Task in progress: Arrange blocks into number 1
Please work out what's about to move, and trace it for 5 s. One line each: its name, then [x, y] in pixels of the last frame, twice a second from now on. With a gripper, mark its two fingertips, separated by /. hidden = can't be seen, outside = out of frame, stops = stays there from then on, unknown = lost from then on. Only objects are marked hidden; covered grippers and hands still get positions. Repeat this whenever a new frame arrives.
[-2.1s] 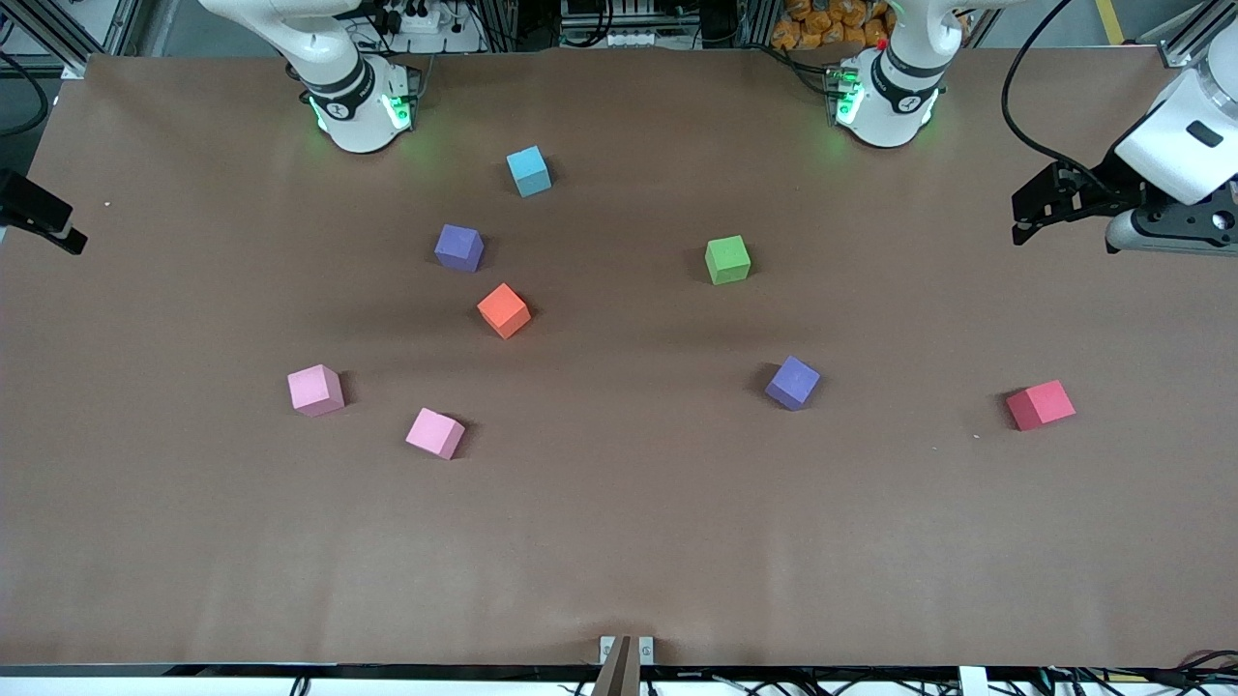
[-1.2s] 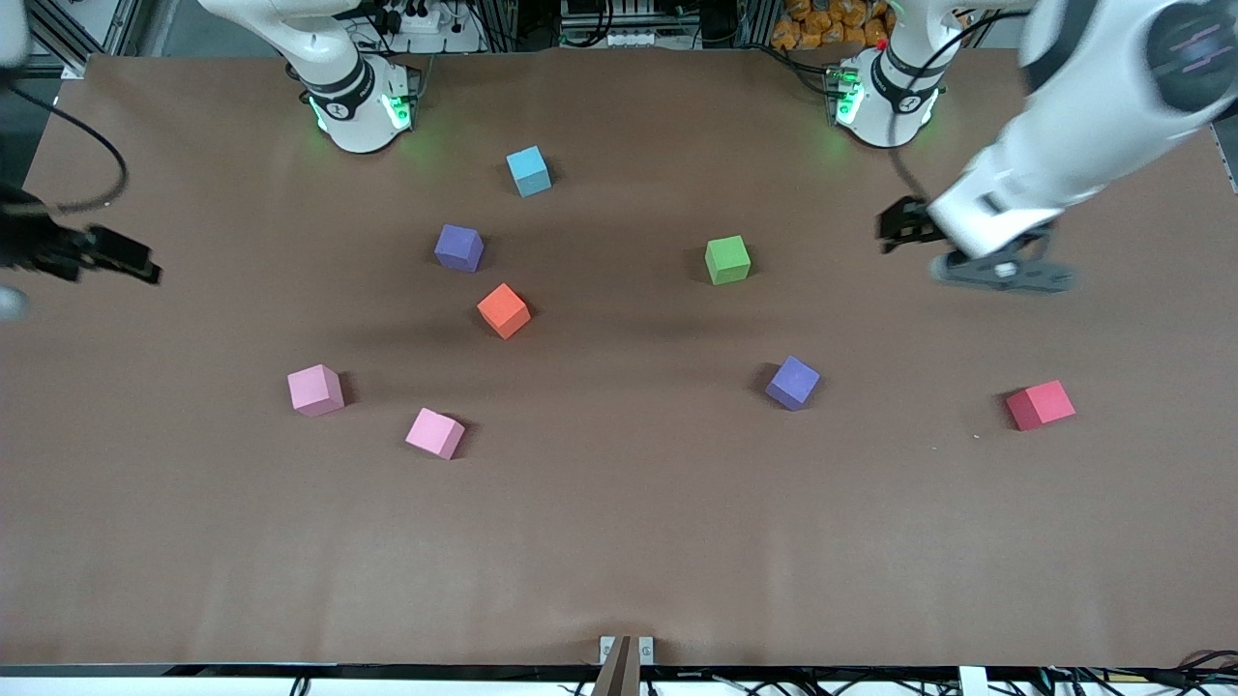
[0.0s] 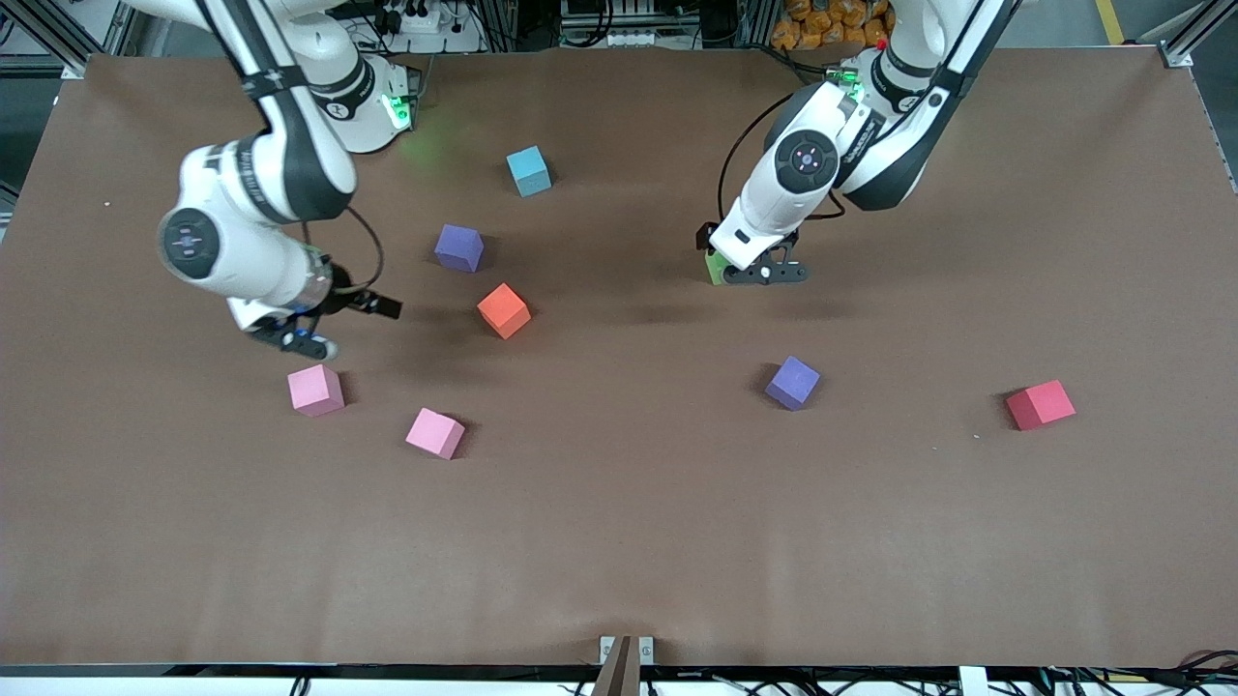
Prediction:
green block: [727, 259] hidden hidden hidden hidden [648, 209] [624, 209] [607, 209] stops
purple block: [458, 247] [458, 247] [458, 247] [458, 247] [459, 248] [462, 249] [465, 262] [468, 270] [481, 270] [529, 274] [580, 265]
robot's left gripper: [711, 251]/[762, 250] [704, 253]/[753, 250] [700, 250]/[747, 247] [709, 256]/[751, 254] [689, 247]/[719, 245] [630, 206]/[657, 205] [597, 198]/[624, 197] [585, 211]/[624, 209] [635, 261]/[688, 250] [774, 339]/[826, 321] [815, 357]/[870, 373]
robot's right gripper: [349, 296]/[397, 310] [389, 259]/[435, 274] [423, 246]/[469, 259] [425, 243]/[471, 252] [430, 243]/[476, 251] [449, 241]/[478, 246] [450, 246]/[478, 250] [451, 260]/[480, 261] [461, 259]/[491, 258] [510, 264]/[541, 260] [565, 257]/[595, 254]

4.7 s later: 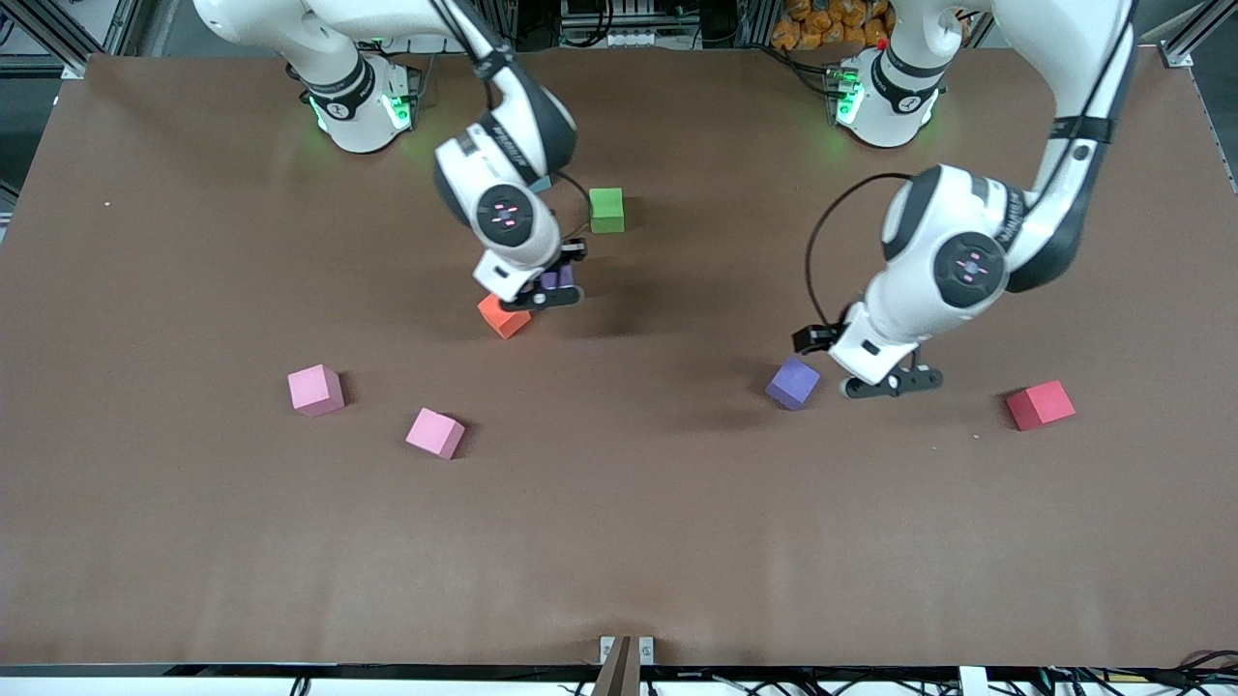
purple block: [553, 273] [591, 262] [605, 252] [607, 245] [607, 242] [607, 242] [607, 242] [607, 242] hidden hidden hidden
robot's left gripper: [802, 349]/[857, 341] [810, 363]/[865, 383] [770, 369]/[819, 394] [767, 370]/[814, 395] [764, 368]/[807, 391] [730, 364]/[761, 375] [655, 325]/[685, 330] [622, 296]/[652, 298] [601, 281]/[630, 283] [591, 275]/[620, 277] [589, 267]/[621, 269]
robot's right gripper: [533, 263]/[563, 259] [574, 251]/[604, 248] [587, 240]/[616, 237] [591, 237]/[622, 234] [580, 236]/[628, 231] [479, 297]/[534, 290] [392, 350]/[446, 356] [379, 408]/[425, 433] [392, 426]/[433, 455] [406, 426]/[448, 451] [417, 430]/[449, 445]

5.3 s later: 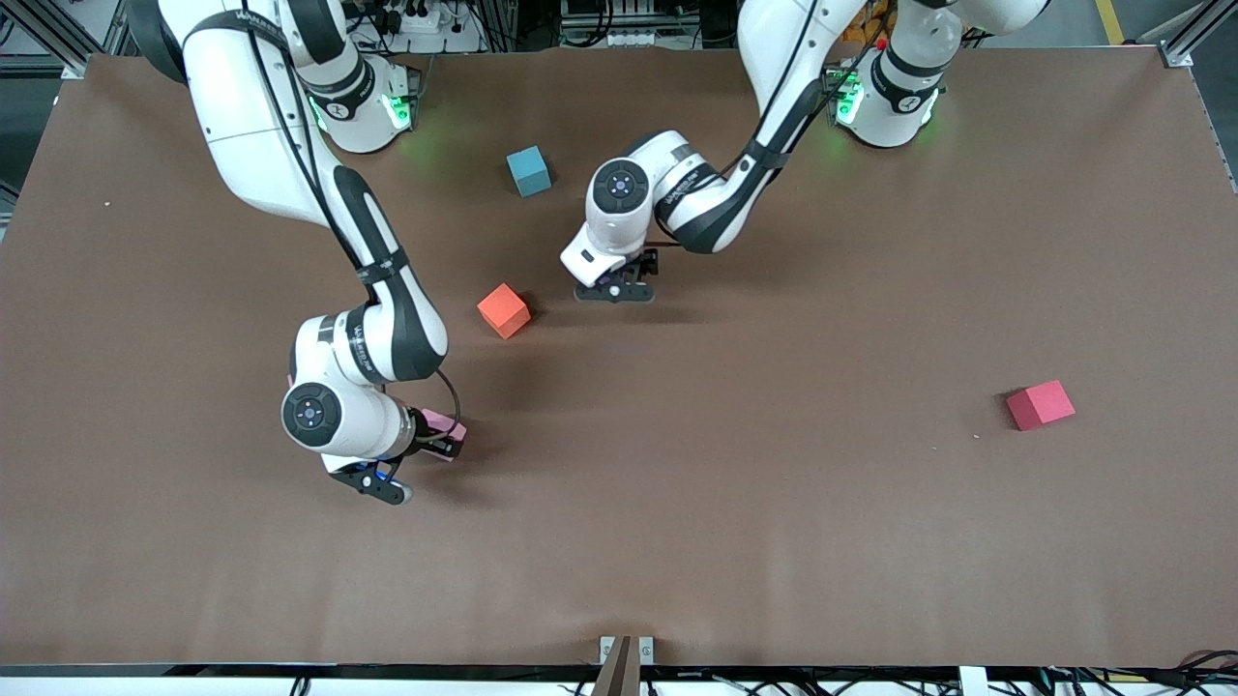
pink block: [439, 433] [491, 406] [565, 360] [610, 325] [612, 313] [613, 296] stops
robot's left gripper: [587, 273]/[634, 274] [652, 330]/[707, 327] [804, 388]/[860, 392] [891, 397]/[945, 407] [939, 398]/[993, 418] [1000, 396]/[1056, 419] [1028, 390]/[1085, 410] [1029, 389]/[1085, 411] [1027, 386]/[1071, 427] [1034, 390]/[1068, 437] [1039, 384]/[1069, 432]
robot's right gripper: [421, 433]/[452, 445] [457, 405]/[492, 409] [552, 350]/[586, 349] [597, 321]/[629, 319] [594, 313]/[626, 311] [595, 299]/[628, 296] [573, 311]/[624, 309] [478, 363]/[536, 361] [360, 389]/[425, 380] [209, 375]/[284, 368] [80, 308]/[160, 308]

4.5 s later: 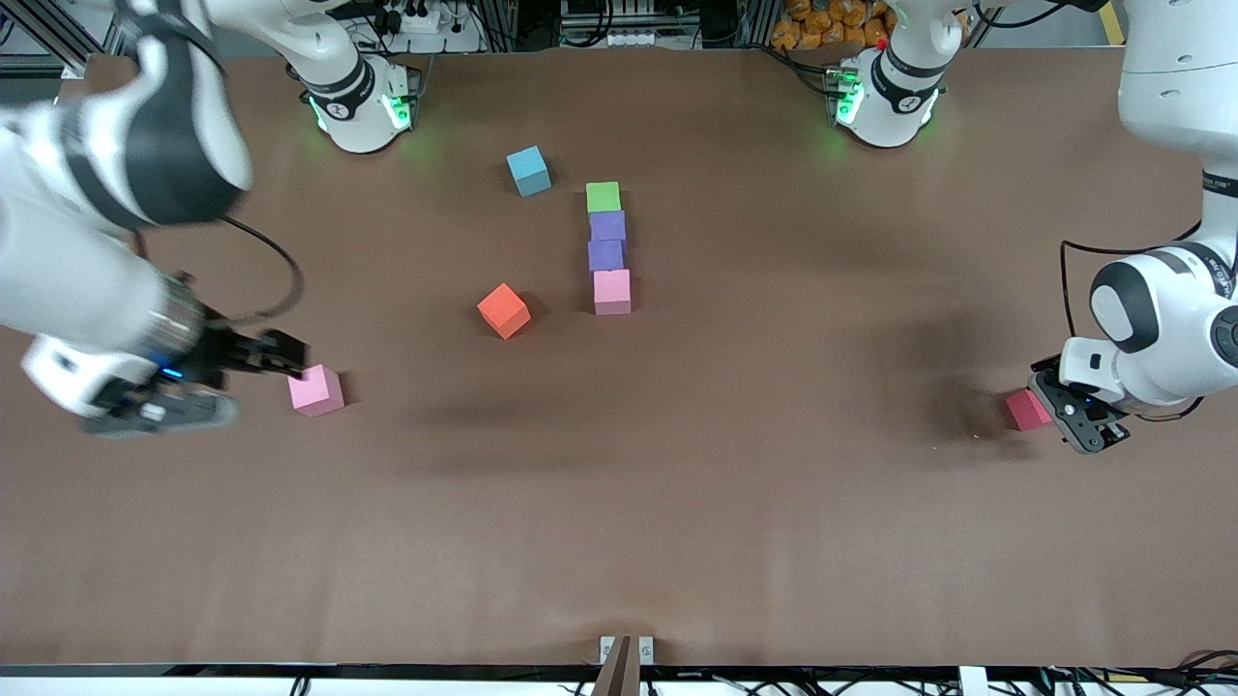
red block: [1039, 404] [1039, 404] [1039, 404] [1039, 404] [1017, 418] [947, 430] [838, 414] [744, 380] [663, 350] [634, 334] [620, 323]
robot's left gripper: [1033, 390]/[1068, 437] [1039, 385]/[1070, 433] [1036, 379]/[1066, 426] [1033, 385]/[1062, 430] [1031, 398]/[1051, 427] [939, 421]/[967, 447] [824, 403]/[857, 421] [705, 369]/[739, 377] [632, 343]/[666, 343] [605, 328]/[638, 326] [599, 321]/[631, 320]
robot's right gripper: [221, 380]/[296, 372] [87, 312]/[167, 311] [18, 257]/[99, 262] [28, 246]/[110, 248] [31, 245]/[118, 245] [48, 237]/[134, 236] [55, 227]/[139, 224] stops

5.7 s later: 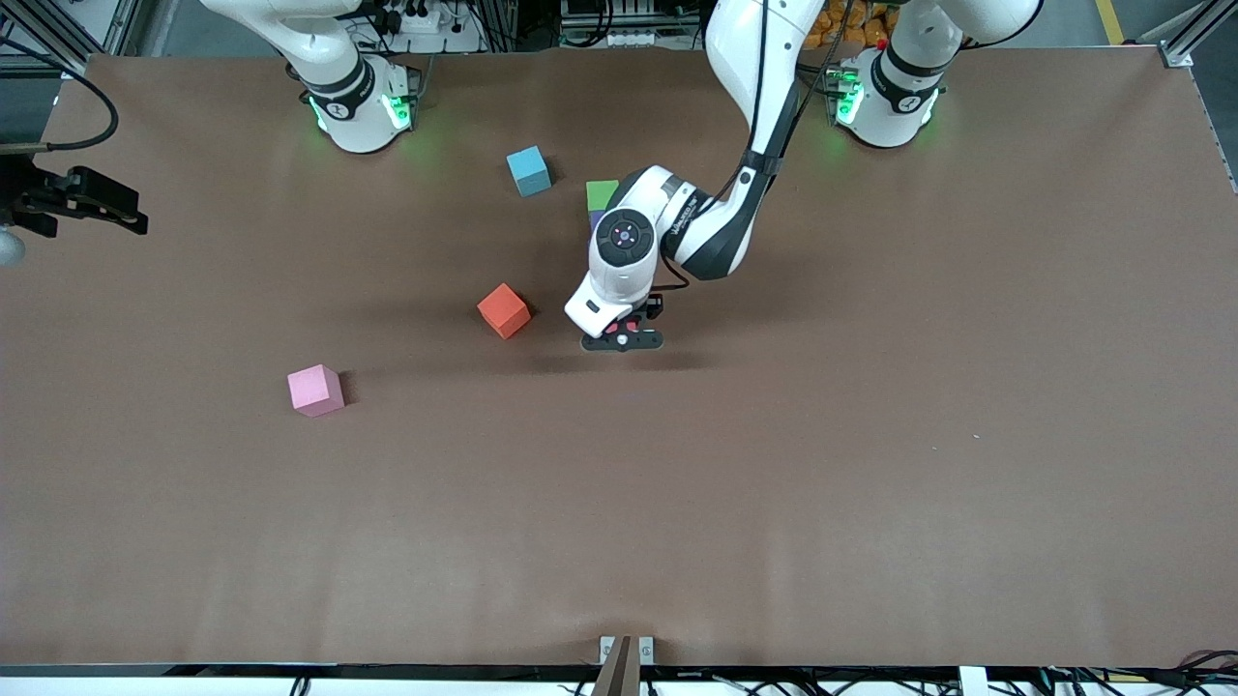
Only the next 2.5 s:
robot's left gripper: [600, 320]/[631, 319] [599, 349]/[653, 345] [739, 352]/[805, 344] [916, 342]/[989, 338] [993, 309]/[1072, 307] [994, 275]/[1074, 275]

